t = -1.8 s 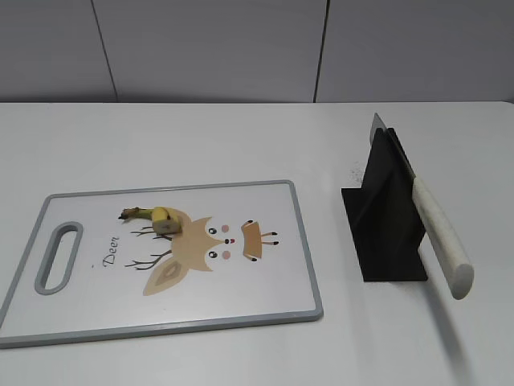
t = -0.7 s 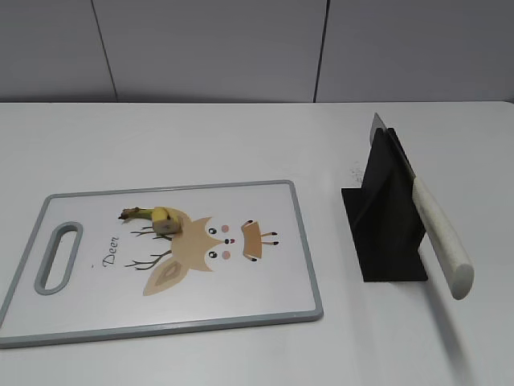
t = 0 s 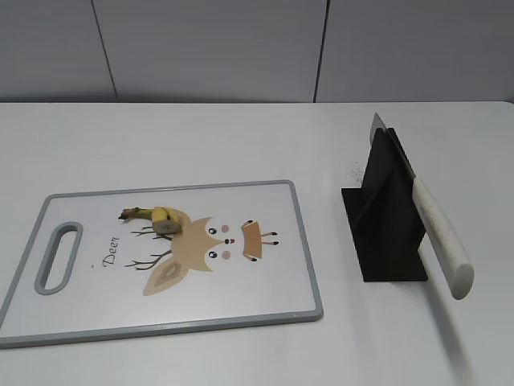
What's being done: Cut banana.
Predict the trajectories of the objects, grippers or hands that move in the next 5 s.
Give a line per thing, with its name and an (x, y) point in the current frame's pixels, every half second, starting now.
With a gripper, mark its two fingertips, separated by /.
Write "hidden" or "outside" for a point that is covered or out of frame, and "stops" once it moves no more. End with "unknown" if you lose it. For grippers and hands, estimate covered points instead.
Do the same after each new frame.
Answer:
robot's right gripper: outside outside outside outside outside outside outside (467, 215)/outside (414, 235)/(467, 233) (403, 253)/(452, 250) (415, 253)/(448, 251)

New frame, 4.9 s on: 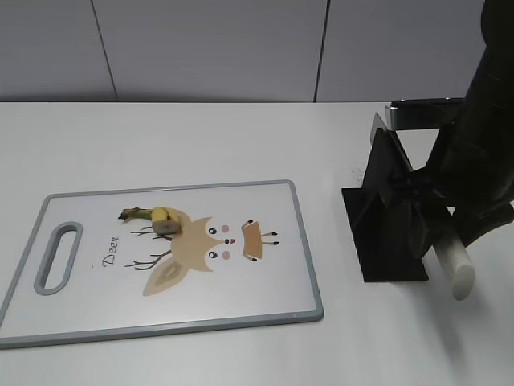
white-handled knife: (422, 206) (429, 200) (435, 194) (444, 165) (437, 133) (392, 105) (300, 87) (231, 107) (194, 134) (180, 143) (173, 147)
robot's left gripper: outside outside outside outside outside outside outside outside (52, 92)/(57, 145) (77, 125)/(80, 157) (88, 150)/(88, 154)
robot's right gripper: (414, 253)/(449, 251) (417, 265)/(437, 264) (424, 248)/(441, 248) (453, 205)/(471, 206) (477, 177)/(496, 177) (453, 152)/(464, 143) (374, 116)/(377, 104) (309, 121)/(308, 110) (269, 141)/(266, 131) (256, 154)/(254, 144) (252, 156)/(250, 147)

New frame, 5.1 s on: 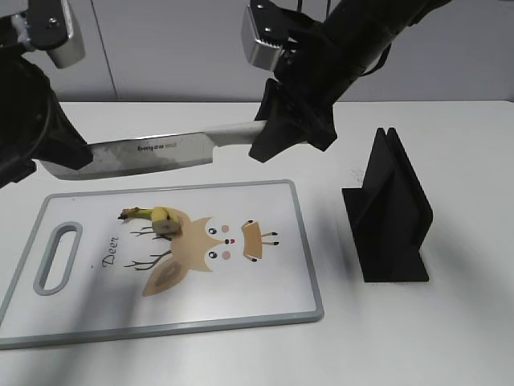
white-handled knife: (173, 150) (179, 166) (183, 178) (197, 186) (198, 189) (194, 187) (195, 191) (196, 200) (196, 205) (194, 211) (193, 211)
small banana with stem: (157, 219) (157, 219) (157, 219) (157, 219) (157, 219) (157, 219) (157, 219) (158, 220) (158, 220) (155, 227) (154, 229)
deer-print cutting board: (164, 261) (164, 261) (164, 261) (164, 261) (164, 261) (164, 261) (164, 261) (164, 261) (164, 261) (161, 271) (161, 273)
robot's left gripper: (87, 156)/(88, 158) (90, 182)/(90, 185) (93, 190)/(93, 193) (118, 200)/(118, 203) (118, 205)/(118, 207) (114, 207)/(114, 209) (116, 213)/(117, 215) (119, 221)/(119, 222) (122, 231)/(122, 232) (118, 233)/(119, 234) (116, 234)/(116, 235)
robot's right gripper: (252, 157)/(250, 147) (248, 175)/(250, 165) (245, 188)/(249, 178) (259, 194)/(262, 183) (255, 193)/(258, 182) (250, 189)/(253, 178) (250, 197)/(253, 186) (250, 204)/(251, 193) (252, 213)/(253, 202) (251, 220)/(252, 210) (252, 214)/(253, 203)

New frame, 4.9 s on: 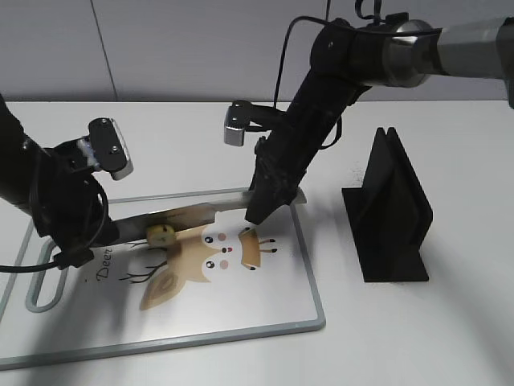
white-handled knife: (194, 212) (191, 204) (189, 198) (201, 194) (176, 173) (181, 186) (199, 178) (245, 161) (328, 142) (409, 125) (458, 125)
small banana with stem: (154, 231) (153, 222) (152, 216) (162, 213) (143, 193) (143, 204) (149, 189) (189, 156) (270, 121) (351, 95) (413, 103)
robot's left gripper: (115, 237)/(115, 238) (112, 215)/(112, 216) (109, 220)/(110, 221) (102, 187)/(110, 227) (39, 144)/(64, 177) outside/(5, 167) outside outside outside stops
robot's right gripper: (252, 218)/(253, 208) (251, 196)/(252, 185) (252, 200)/(253, 190) (253, 199)/(253, 192) (245, 173)/(243, 164) (249, 187)/(248, 178) (265, 199)/(268, 188) (296, 203)/(304, 192) (345, 188)/(356, 182) (438, 173)/(454, 170) (488, 183)/(506, 183)

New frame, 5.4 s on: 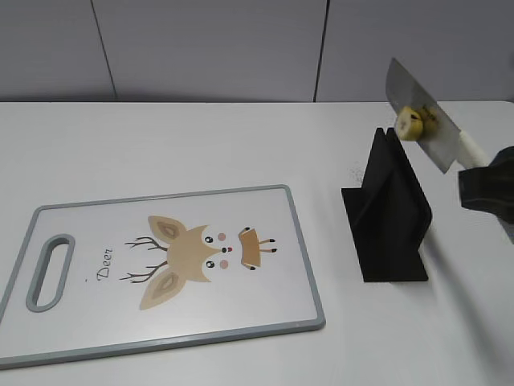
white-handled knife: (453, 145) (440, 165) (432, 175) (426, 177) (423, 176) (429, 169) (422, 178) (417, 185) (411, 175) (424, 155) (438, 140)
small banana with stem: (412, 122) (400, 136) (398, 140) (388, 145) (381, 150) stops
robot's right gripper: (471, 196)/(489, 196) (447, 203)/(464, 202) (432, 221)/(448, 221) (421, 226)/(436, 226) (426, 227)/(442, 226) (442, 213)/(459, 212) (422, 247)/(437, 246) (410, 267)/(427, 267) (410, 241)/(426, 240) (429, 210)/(445, 208) (446, 182)/(464, 182)

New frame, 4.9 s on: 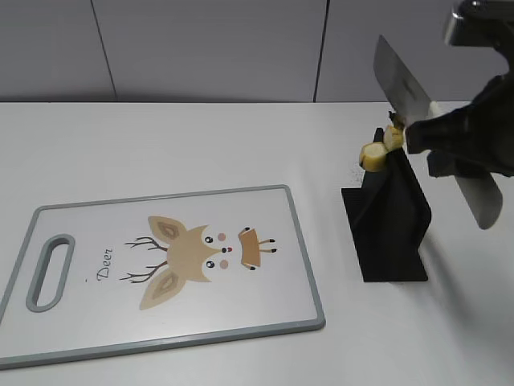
white-handled knife: (434, 126) (451, 179) (435, 167) (429, 163) (431, 173) (430, 187) (429, 202) (426, 208) (425, 212) stops
small banana with stem: (381, 148) (381, 148) (368, 153) (336, 178) (305, 205) stops
robot's right gripper: (434, 166)/(452, 166) (447, 216)/(465, 218) (426, 215)/(443, 215) (399, 195)/(415, 196) (457, 176)/(475, 179) (437, 206)/(454, 207) (423, 232)/(440, 234) (395, 193)/(461, 194) (481, 175)/outside outside outside

